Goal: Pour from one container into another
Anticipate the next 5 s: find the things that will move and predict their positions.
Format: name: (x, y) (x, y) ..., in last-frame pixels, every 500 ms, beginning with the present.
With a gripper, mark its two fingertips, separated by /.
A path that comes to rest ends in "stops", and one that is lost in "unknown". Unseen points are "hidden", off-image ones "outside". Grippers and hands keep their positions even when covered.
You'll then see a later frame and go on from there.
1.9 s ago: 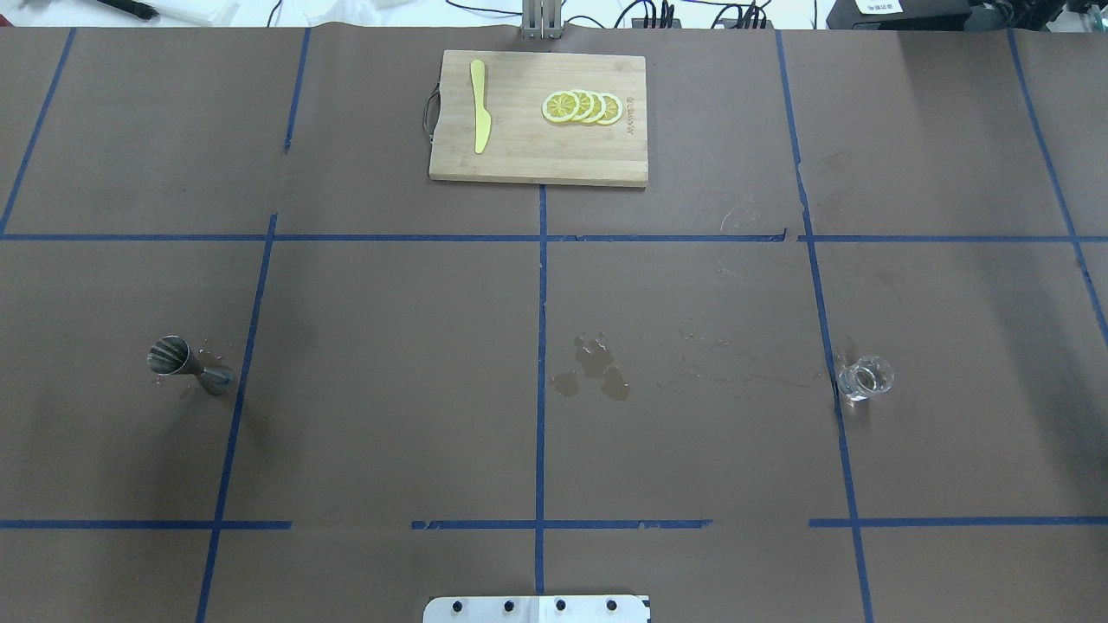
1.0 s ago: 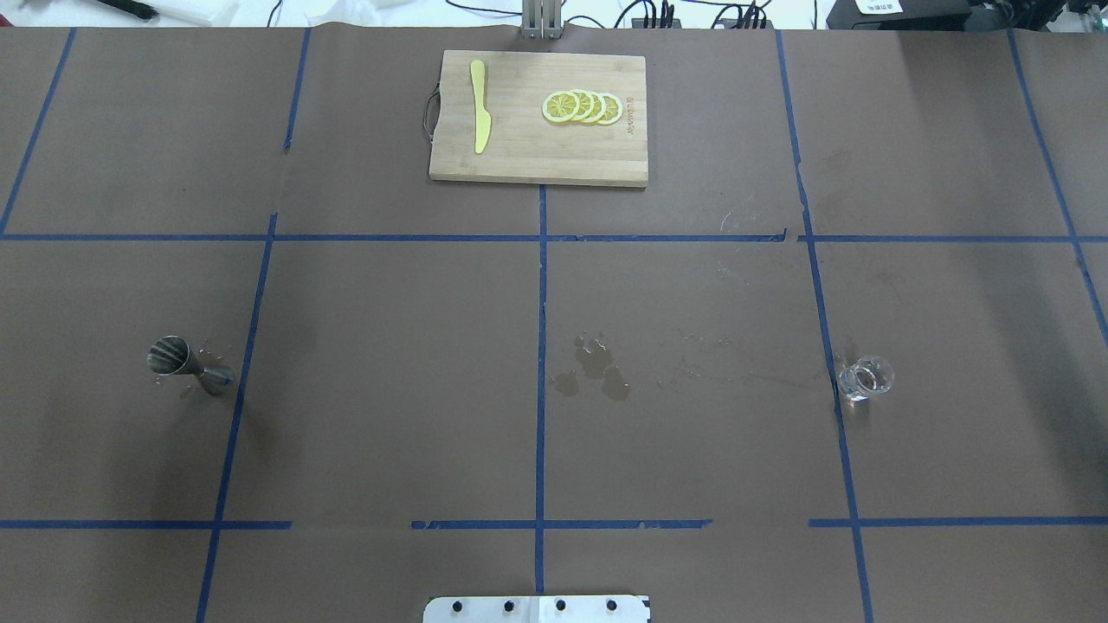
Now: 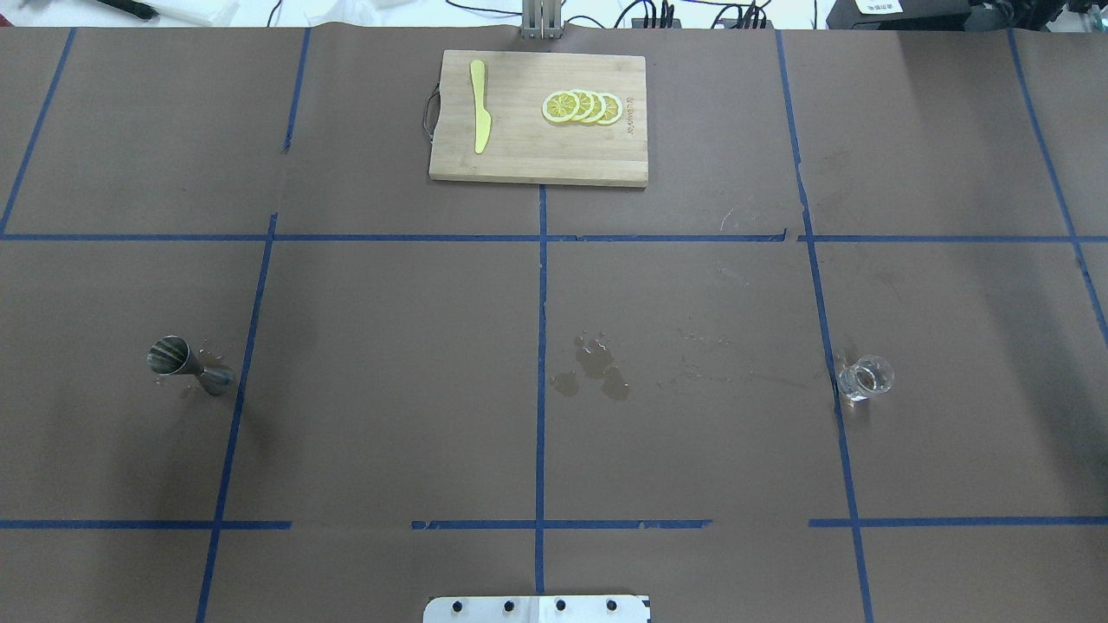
robot's left gripper: outside outside outside outside outside outside outside outside/(4, 193) (85, 230)/(156, 236) (129, 290)/(200, 289) (133, 327)/(203, 320)

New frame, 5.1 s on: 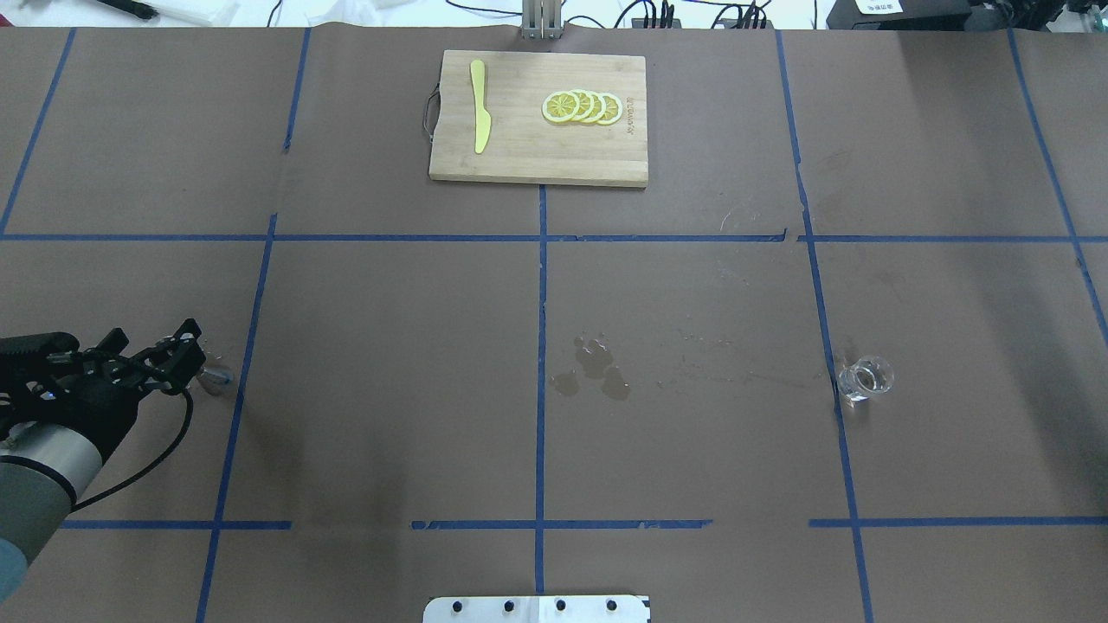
robot's left gripper: (129, 332)/(197, 325) (117, 345)/(190, 339) (124, 360)/(198, 357) (145, 369)/(217, 366) (162, 374)/(231, 371) (170, 375)/(232, 372) (178, 374)/(233, 371) (173, 368)/(229, 365) (181, 363)/(222, 361) (188, 359)/(211, 358) (184, 352)/(200, 351)

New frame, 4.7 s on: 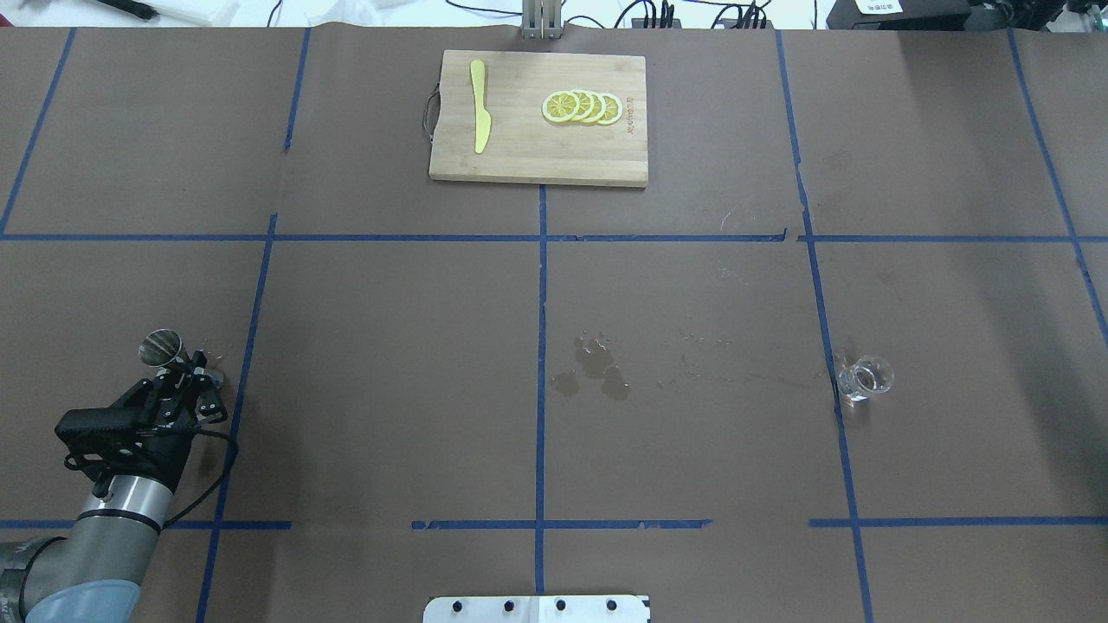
steel jigger: (185, 360) (183, 352) (186, 348) (222, 349) (303, 343) (371, 336) (403, 321) (434, 305) (455, 290) (476, 274) (493, 263)
robot's left gripper: (187, 356)/(205, 356) (184, 348)/(200, 348) (195, 341)/(210, 343) (227, 340)/(241, 343) (309, 329)/(325, 334) (381, 319)/(397, 325) (415, 303)/(431, 309) (441, 293)/(456, 299) (454, 274)/(470, 280) (477, 256)/(492, 265) (504, 257)/(517, 266)
robot's right gripper: outside outside outside outside (1092, 205)/outside (1023, 235)/(1080, 224) (906, 299)/(968, 299) (840, 362)/(905, 364) (843, 380)/(912, 382) (840, 399)/(911, 397) (855, 400)/(923, 397)

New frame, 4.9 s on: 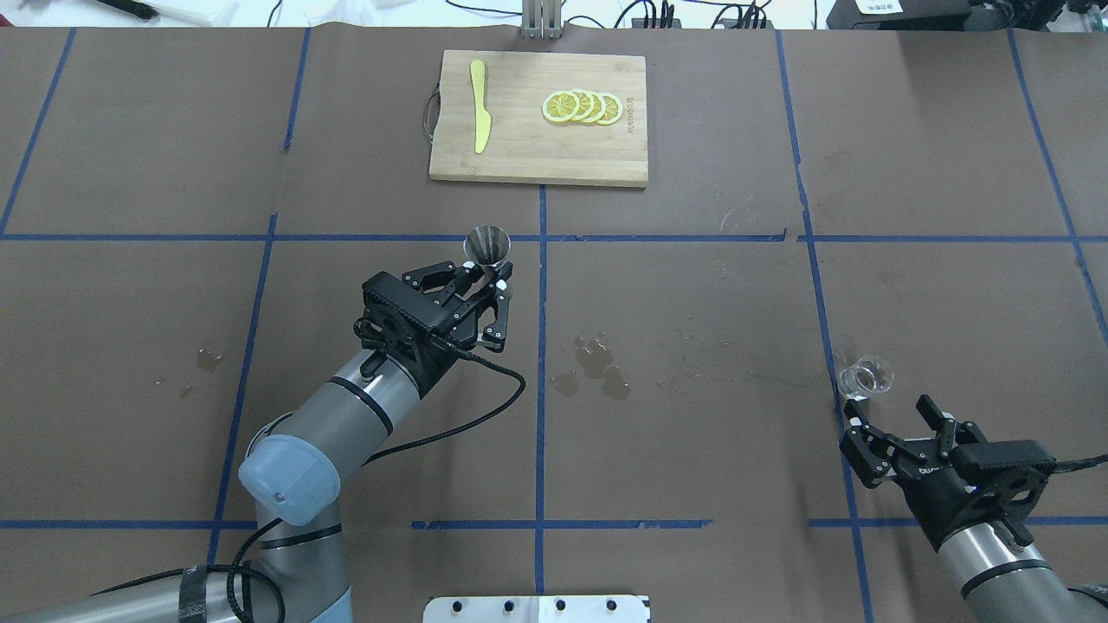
robot's right gripper: (850, 402)/(918, 398) (860, 399)/(930, 395) (853, 403)/(921, 399) (838, 409)/(904, 404) (835, 408)/(902, 403) (832, 392)/(898, 390) (825, 384)/(891, 383) (820, 380)/(885, 379) (823, 377)/(887, 376) (825, 373)/(883, 372) (829, 369)/(874, 369)

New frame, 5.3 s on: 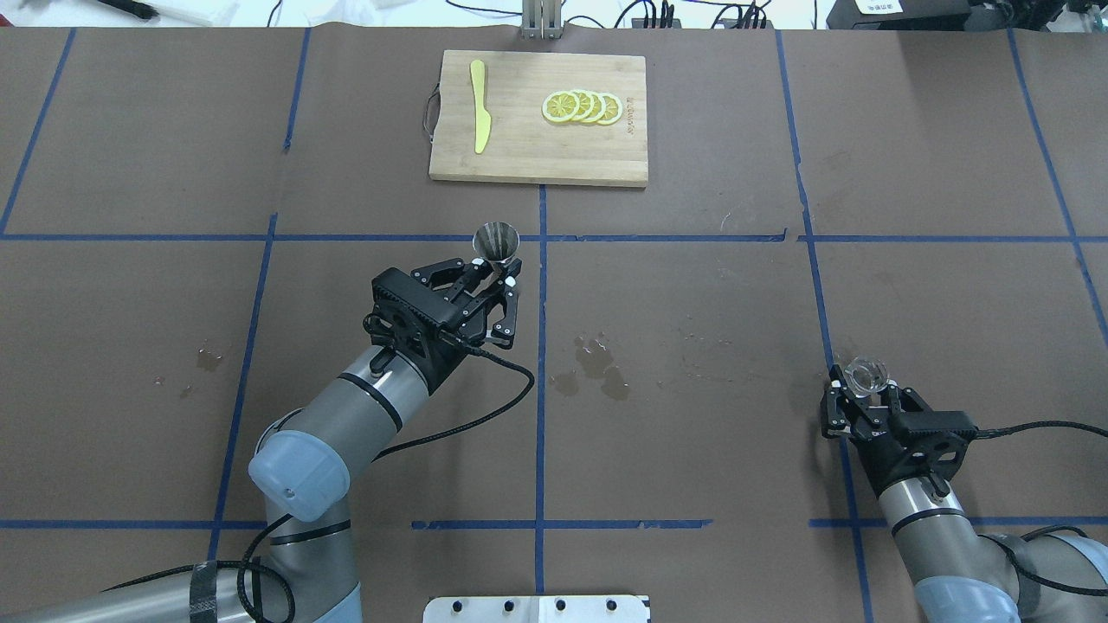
steel jigger: (500, 260) (501, 259) (502, 266) (508, 281) (523, 308) (538, 339) (545, 345) (552, 350) (556, 353) (555, 349) (547, 340)
small clear glass cup: (862, 379) (856, 373) (830, 359) (775, 343) (717, 327) (661, 311) (638, 305) (615, 298) (607, 289) (610, 280) (616, 273)
robot's left gripper: (508, 254)/(522, 263) (508, 253)/(522, 262) (507, 256)/(521, 265) (516, 278)/(529, 288) (533, 305)/(545, 316) (551, 337)/(562, 348) (561, 349)/(573, 361) (570, 352)/(582, 364) (573, 353)/(584, 364) (571, 349)/(583, 362) (557, 331)/(569, 344)
robot's right gripper: (835, 367)/(869, 367) (833, 363)/(867, 362) (810, 351)/(846, 347) (741, 334)/(778, 328) (685, 314)/(726, 305) (624, 301)/(668, 290) (581, 295)/(627, 282) (575, 291)/(621, 277) (579, 279)/(625, 265) (581, 270)/(627, 257) (592, 266)/(637, 250)

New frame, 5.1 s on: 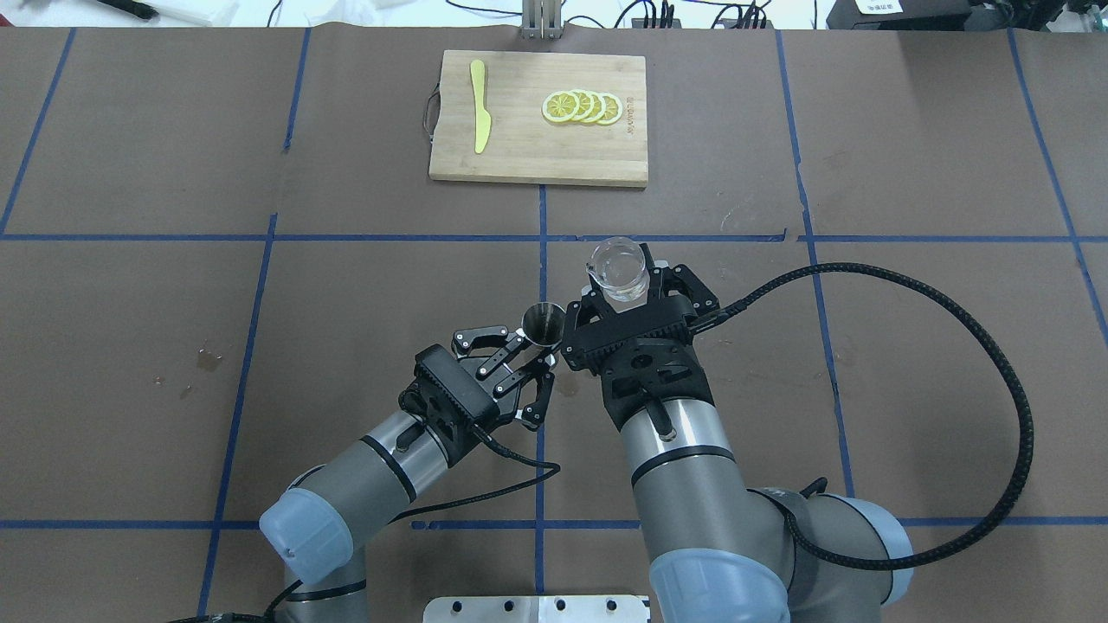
steel jigger: (545, 337) (547, 335) (558, 332) (564, 330) (570, 328) (573, 327) (573, 327) (573, 327) hidden hidden hidden
small clear glass cup: (618, 272) (607, 267) (606, 269) (604, 277) (602, 285) (600, 287) (598, 285) (598, 282) (602, 277) stops
robot's left gripper: (554, 328)/(566, 340) (558, 327)/(571, 339) (568, 324)/(580, 336) (574, 322)/(586, 334) (580, 320)/(593, 331) stops
robot's right gripper: (594, 263)/(639, 247) (585, 258)/(630, 240) (589, 264)/(633, 243) (593, 273)/(636, 251) (590, 283)/(631, 258) (589, 286)/(628, 260) (590, 286)/(626, 257) (595, 281)/(629, 251) (603, 275)/(634, 243) stops

